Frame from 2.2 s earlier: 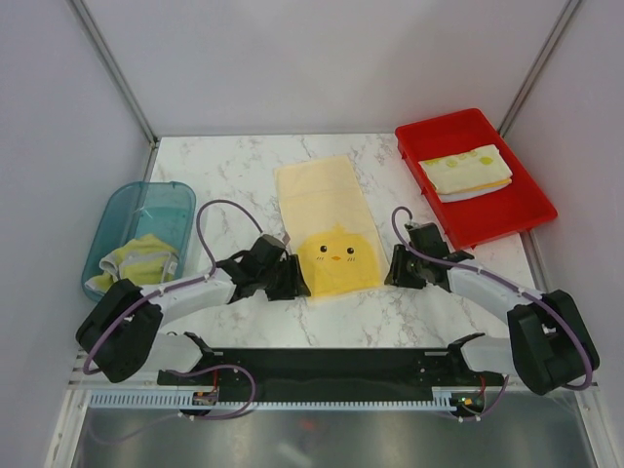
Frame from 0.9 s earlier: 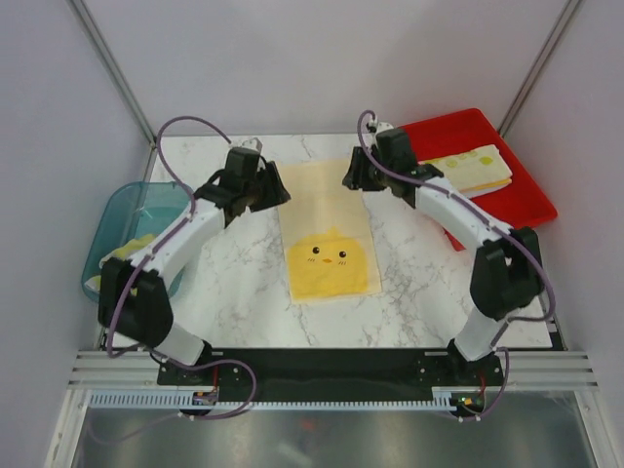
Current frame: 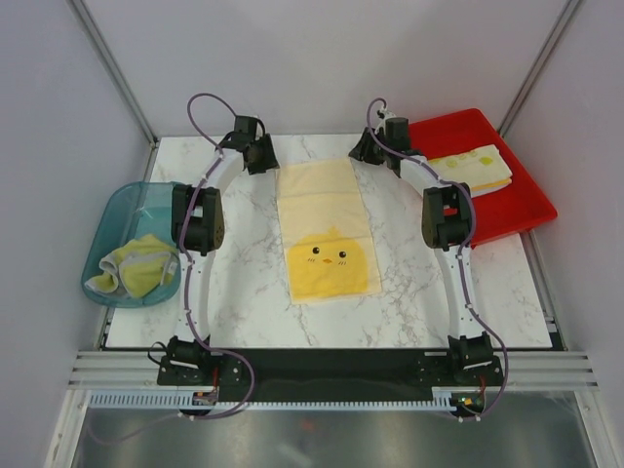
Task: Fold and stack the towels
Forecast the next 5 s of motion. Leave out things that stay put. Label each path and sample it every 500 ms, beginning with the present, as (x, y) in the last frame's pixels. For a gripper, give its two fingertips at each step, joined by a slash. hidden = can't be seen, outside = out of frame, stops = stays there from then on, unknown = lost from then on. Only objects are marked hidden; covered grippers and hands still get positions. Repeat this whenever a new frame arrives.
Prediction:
yellow chick towel: (327, 231) (327, 231) (327, 231) (328, 228) (330, 228) (333, 250) (333, 257) stops
robot's left gripper: (266, 170)/(278, 167) (273, 167)/(281, 165) (279, 168)/(281, 167) (284, 166)/(284, 166) (283, 161)/(283, 161) (292, 216)/(292, 216) (286, 240)/(286, 240) (284, 232)/(284, 232) (291, 249)/(291, 249) (288, 267)/(288, 267) (287, 277)/(287, 277)
robot's right gripper: (350, 155)/(358, 157) (345, 155)/(351, 157) (344, 157)/(350, 159) (348, 161)/(348, 161) (362, 142)/(362, 142) (375, 200)/(375, 200) (370, 232)/(370, 232) (375, 241)/(375, 241) (380, 244)/(380, 244) (379, 264)/(379, 264) (379, 272)/(379, 272)

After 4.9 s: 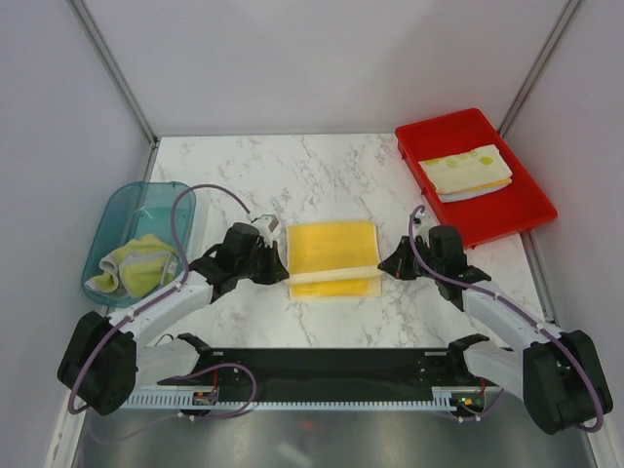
robot's left gripper: (287, 273)/(287, 273) (288, 282)/(288, 282) (288, 283)/(289, 283) (281, 279)/(291, 280) (287, 265)/(295, 265) (295, 224)/(300, 223) (287, 228)/(297, 226) (286, 231)/(297, 229) (293, 228)/(295, 227) (291, 218)/(291, 218) (286, 212)/(295, 210)
robot's right gripper: (380, 266)/(380, 266) (378, 278)/(378, 278) (379, 278)/(379, 278) (380, 277)/(387, 277) (378, 263)/(382, 264) (371, 235)/(374, 235) (375, 222)/(381, 223) (372, 226)/(379, 228) (372, 225)/(372, 225) (373, 225)/(373, 225) (368, 219)/(374, 221)

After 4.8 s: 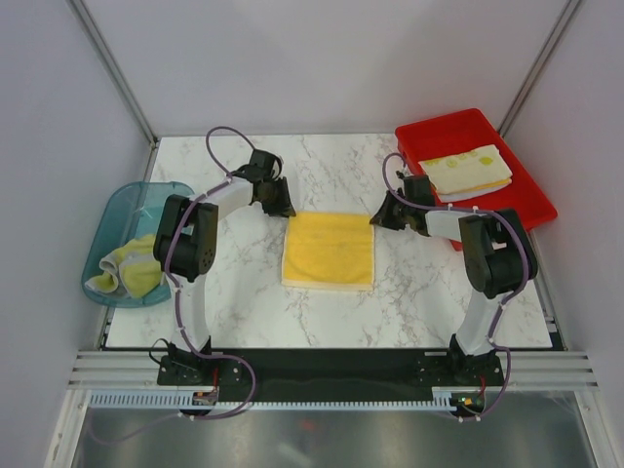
yellow chick towel: (329, 251) (329, 251) (329, 251) (329, 249) (329, 249) (329, 249) (328, 248) (327, 246) (326, 244) (326, 241) (326, 238)
robot's left gripper: (290, 215)/(294, 214) (285, 198)/(293, 196) (300, 217)/(300, 217) (292, 210)/(301, 209) (283, 209)/(292, 209) (288, 210)/(294, 211) (291, 212)/(291, 212) (291, 205)/(291, 205) (290, 205)/(290, 205) (290, 202)/(290, 202) (287, 199)/(287, 199)
robot's right gripper: (371, 222)/(371, 222) (373, 217)/(377, 219) (369, 217)/(370, 218) (363, 214)/(372, 215) (370, 211)/(381, 210) (368, 215)/(374, 214) (371, 218)/(371, 218) (367, 212)/(373, 212) (367, 212)/(372, 211) (369, 208)/(369, 208) (371, 202)/(371, 202)

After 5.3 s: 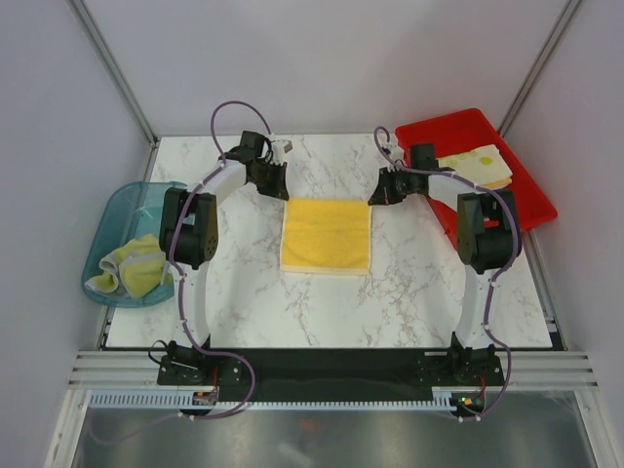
yellow chick towel: (326, 237) (326, 235) (326, 240) (325, 248) (325, 253) (325, 258) (324, 261) (323, 264) (323, 267) (323, 262) (324, 253)
robot's left gripper: (288, 198)/(288, 198) (286, 195)/(286, 195) (284, 204)/(284, 204) (282, 226)/(282, 226) (284, 251)/(284, 251) (283, 263)/(283, 263) (277, 263)/(277, 263) (275, 266)/(275, 266) (266, 259)/(276, 258) (283, 248)/(291, 248) (279, 245)/(285, 243)
robot's right gripper: (370, 203)/(370, 203) (373, 202)/(373, 202) (371, 210)/(371, 210) (372, 228)/(372, 228) (371, 257)/(371, 257) (371, 258)/(371, 258) (369, 279)/(369, 279) (365, 281)/(365, 281) (363, 280)/(371, 282) (360, 274)/(365, 276) (360, 237)/(365, 238)

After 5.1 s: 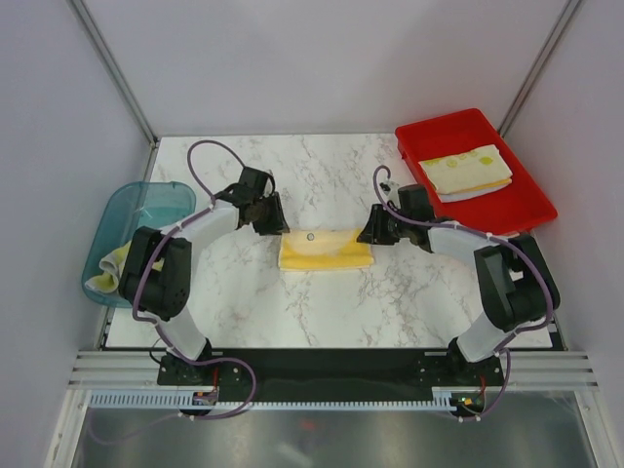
yellow chick towel: (325, 251) (325, 251) (325, 251) (325, 251) (323, 251) (326, 248) (357, 223) (387, 198) (427, 180) (438, 166) (445, 159)
robot's left gripper: (282, 232)/(289, 230) (287, 247)/(293, 245) (281, 231)/(287, 229) (285, 255)/(290, 253) (281, 256)/(286, 255) (277, 254)/(283, 252) (263, 213)/(273, 212) (258, 233)/(267, 233) stops
robot's right gripper: (358, 239)/(363, 240) (356, 263)/(360, 264) (354, 256)/(366, 257) (357, 248)/(374, 251) (353, 249)/(363, 250) (356, 253)/(356, 253) (382, 215)/(382, 215) (415, 184)/(415, 184) (459, 170)/(459, 170) (469, 157)/(469, 157) (481, 151)/(481, 151)

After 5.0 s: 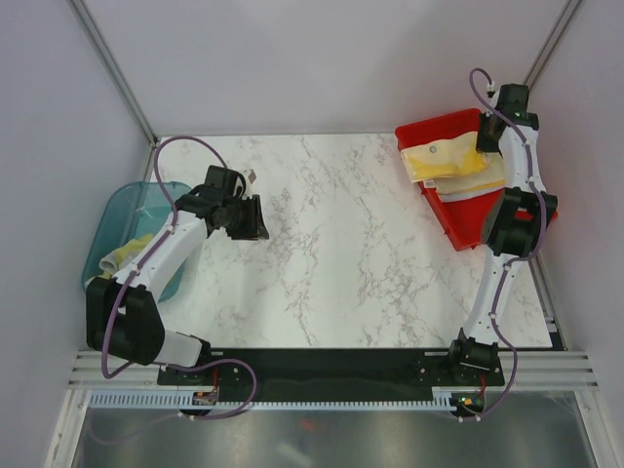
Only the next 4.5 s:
yellow chick towel: (446, 158) (458, 159) (461, 162) stops
robot's right gripper: (482, 151)/(482, 151) (495, 152)/(495, 152) (486, 154)/(500, 156) (466, 139)/(484, 144) (433, 165)/(440, 182) (429, 164)/(433, 182) (433, 163)/(436, 180) (434, 167)/(436, 183) (435, 175)/(436, 183) (436, 177)/(436, 177)

